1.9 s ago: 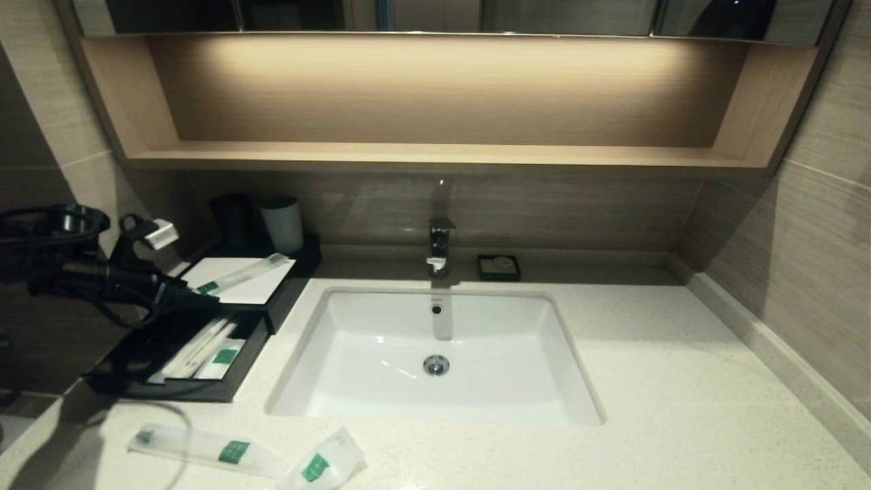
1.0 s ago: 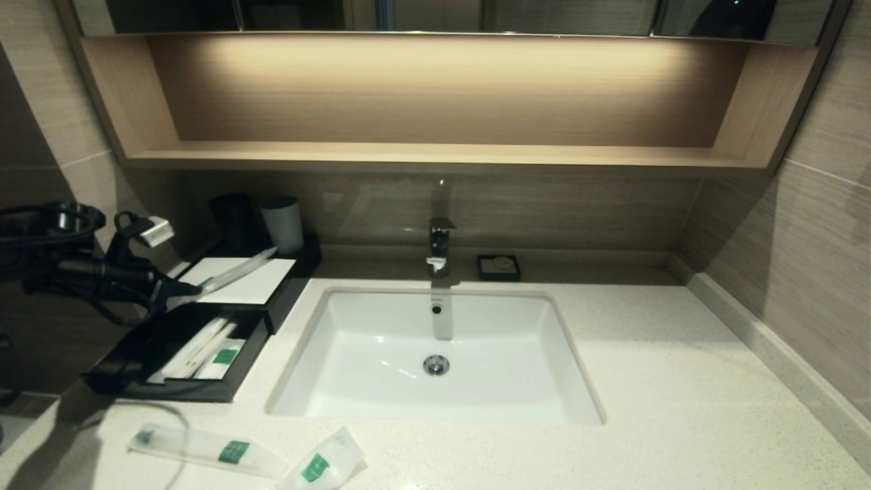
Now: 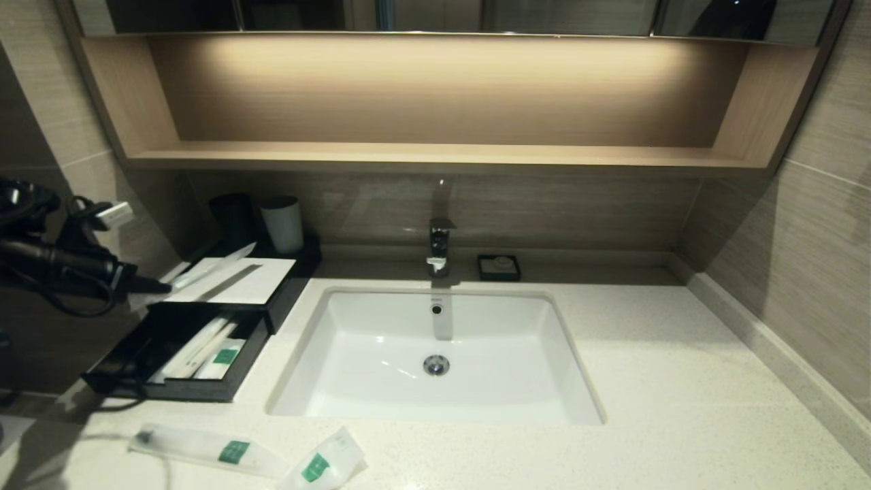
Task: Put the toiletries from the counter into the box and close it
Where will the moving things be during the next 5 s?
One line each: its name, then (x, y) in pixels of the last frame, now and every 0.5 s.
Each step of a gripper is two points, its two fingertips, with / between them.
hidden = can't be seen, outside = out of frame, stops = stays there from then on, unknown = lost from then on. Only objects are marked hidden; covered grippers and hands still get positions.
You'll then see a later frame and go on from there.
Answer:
slim white toiletry packet with green label: (196, 276) (156, 292) (116, 308) (92, 332) (86, 347) (93, 351) (106, 352) (121, 347) (133, 343) (137, 341) (141, 340)
robot's left gripper: (167, 292)/(168, 292) (122, 299)/(123, 299) (89, 325)/(91, 325) (54, 352)/(56, 352) (53, 369)/(54, 369) (57, 371)/(58, 371) (78, 371)/(80, 371) (98, 364)/(100, 364) (117, 353)/(118, 353) (127, 356)/(128, 356) (131, 348)/(132, 348)

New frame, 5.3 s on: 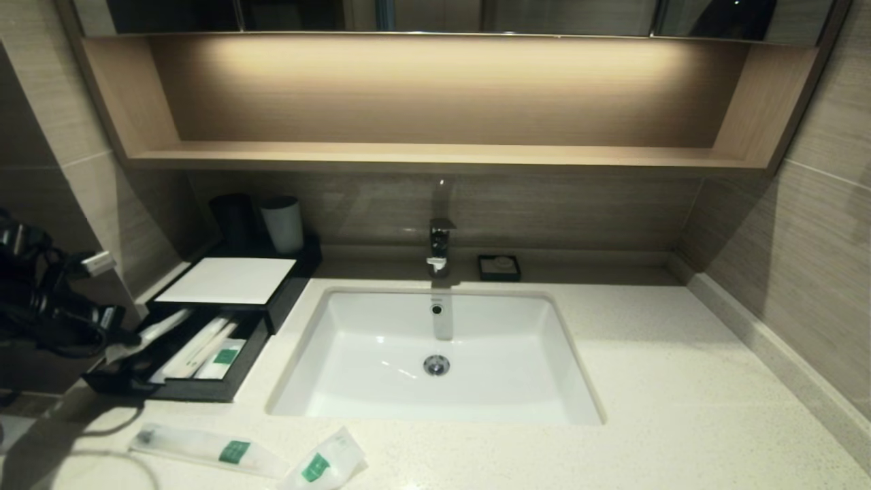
slim white toiletry packet with green label: (146, 336) (150, 338) (152, 339) (160, 344) stops
robot's left gripper: (138, 345)/(139, 345) (144, 347)/(145, 346) (149, 345)/(150, 344) (154, 343)/(156, 343) (142, 343)/(173, 341) (127, 330)/(174, 327) (115, 311)/(159, 310) (129, 310)/(131, 310) (122, 323)/(124, 322) (99, 394)/(102, 393) (109, 459)/(112, 458)

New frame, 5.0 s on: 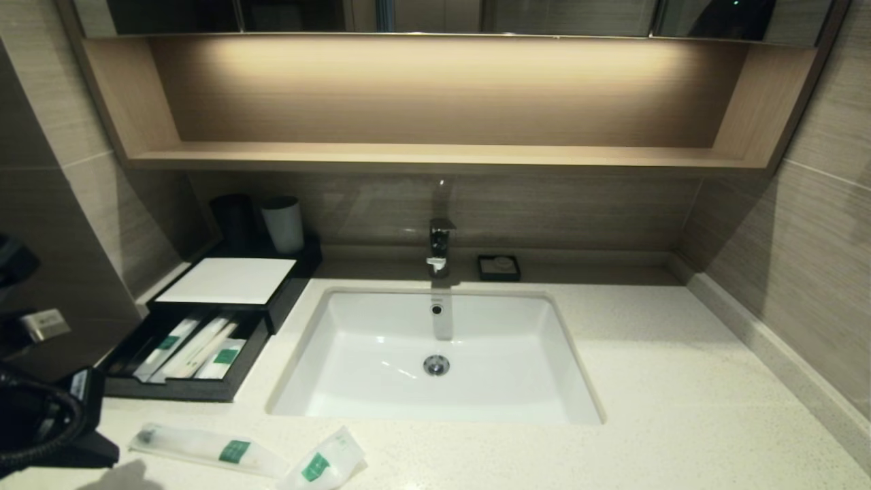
robot's left gripper: (109, 459)/(112, 458) outside (155, 486)/(158, 484) (208, 449)/(211, 448) (222, 438)/(224, 436) (224, 436)/(226, 434) (204, 443)/(223, 428) (185, 468)/(243, 420) (182, 475)/(253, 416) (186, 480)/(260, 416) (190, 483)/(264, 418)

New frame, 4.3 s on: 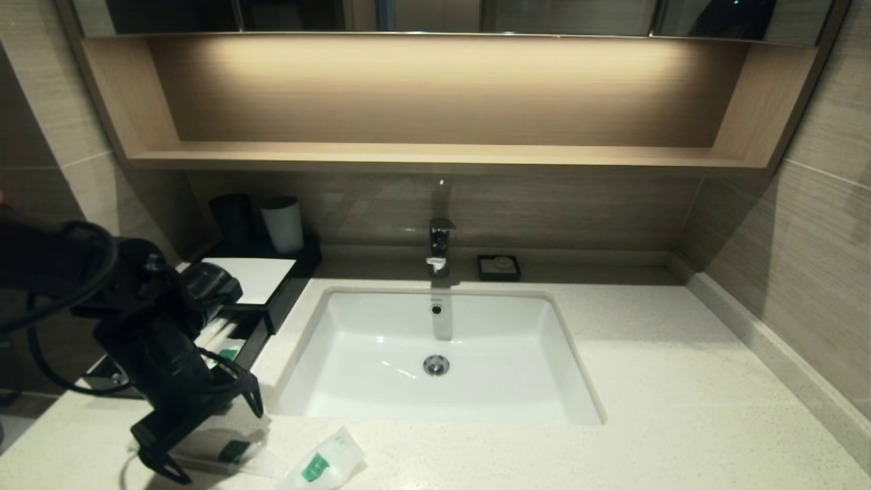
long translucent toiletry packet with green label: (208, 451) (208, 451) (208, 451) (208, 451) (208, 451) (209, 448) (194, 444) (175, 439) (137, 414) (96, 388) (61, 365)
robot's left gripper: (184, 478)/(258, 415) (190, 482)/(264, 417) (193, 487)/(266, 421) (193, 488)/(266, 423) (199, 486)/(256, 437) (226, 461)/(234, 455) (217, 460)/(225, 454) (197, 456)/(206, 449) (143, 456)/(154, 450) (94, 406)/(106, 402) (39, 391)/(50, 390)

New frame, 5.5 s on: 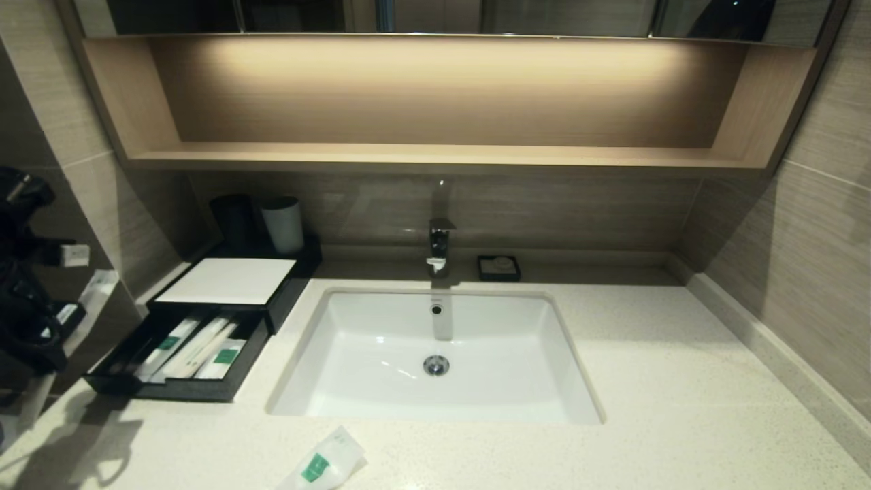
long translucent toiletry packet with green label: (59, 358) (60, 358) (74, 368) (85, 370) (96, 370) (108, 369) (118, 368) (125, 364) stops
robot's left gripper: (45, 369)/(55, 369) (34, 375)/(43, 377) (46, 390)/(55, 391) (60, 388)/(68, 389) (85, 385)/(92, 386) (89, 384)/(96, 386) (100, 381)/(107, 383) stops

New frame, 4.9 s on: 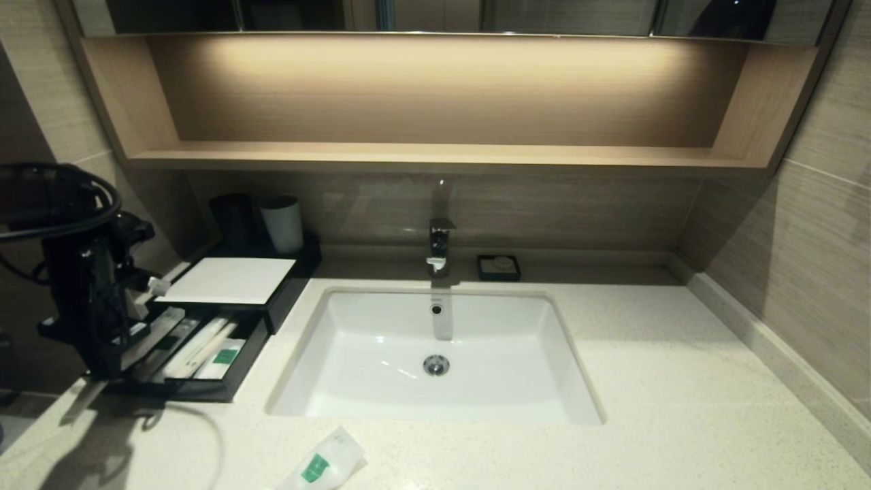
long translucent toiletry packet with green label: (122, 363) (124, 358) (118, 367) (114, 376) (126, 369) (130, 359) (127, 356) (121, 364) (126, 373) (134, 377) (141, 376)
robot's left gripper: (103, 376)/(110, 378) (106, 371)/(113, 373) (89, 383)/(96, 386) (95, 389)/(102, 391) (109, 384)/(116, 385) (111, 380)/(118, 382) (107, 370)/(114, 372) (100, 379)/(107, 382) (105, 388)/(112, 390) (109, 392)/(117, 394) (113, 393)/(120, 395)

